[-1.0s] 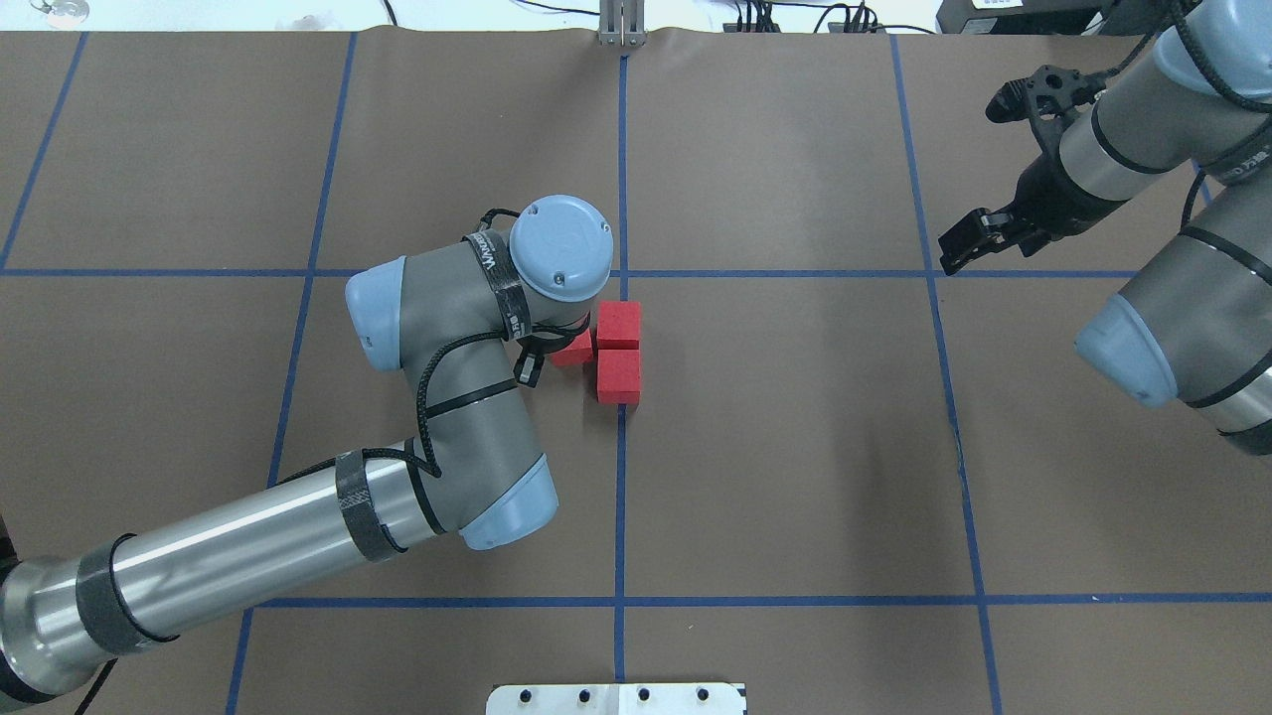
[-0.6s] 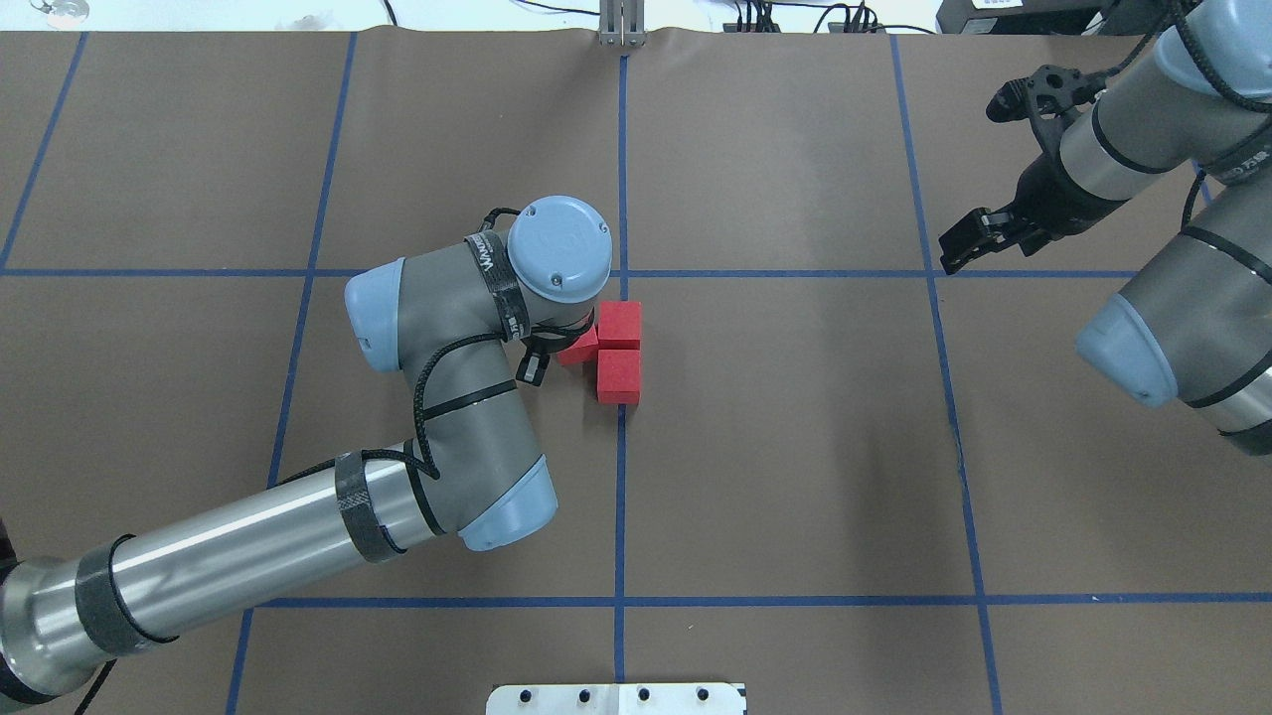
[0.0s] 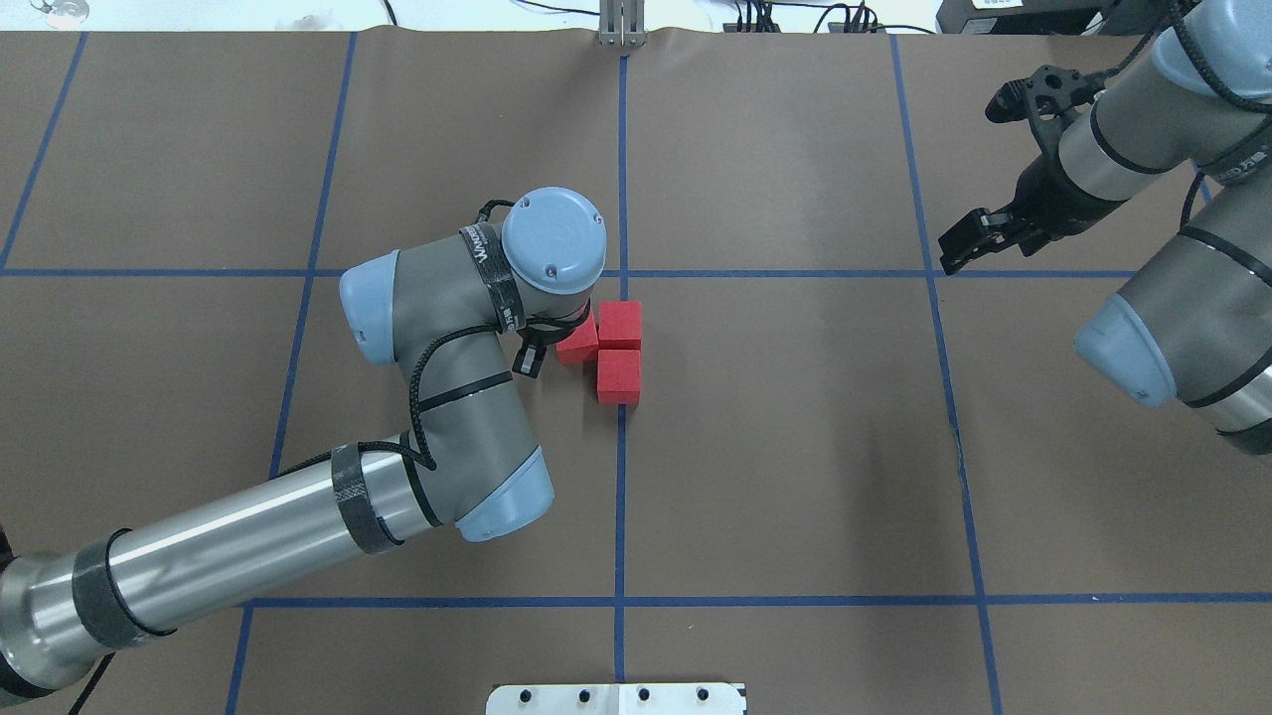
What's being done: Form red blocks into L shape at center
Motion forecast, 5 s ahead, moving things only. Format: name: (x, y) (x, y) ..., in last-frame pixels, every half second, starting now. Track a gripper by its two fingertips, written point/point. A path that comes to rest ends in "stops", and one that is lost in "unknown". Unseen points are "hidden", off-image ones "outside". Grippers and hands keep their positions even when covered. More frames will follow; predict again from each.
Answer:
robot's left gripper: (540, 338)/(540, 338) (542, 334)/(542, 334) (549, 332)/(549, 332) (535, 301)/(535, 301) (483, 229)/(483, 229) (334, 179)/(339, 176) (65, 150)/(142, 138) outside outside outside outside
robot's right gripper: (948, 267)/(1020, 249) (948, 268)/(1020, 250) (949, 268)/(1020, 250) (951, 261)/(1023, 244) (974, 224)/(1050, 209) (1087, 172)/(1169, 158) (1268, 168)/outside outside outside outside outside

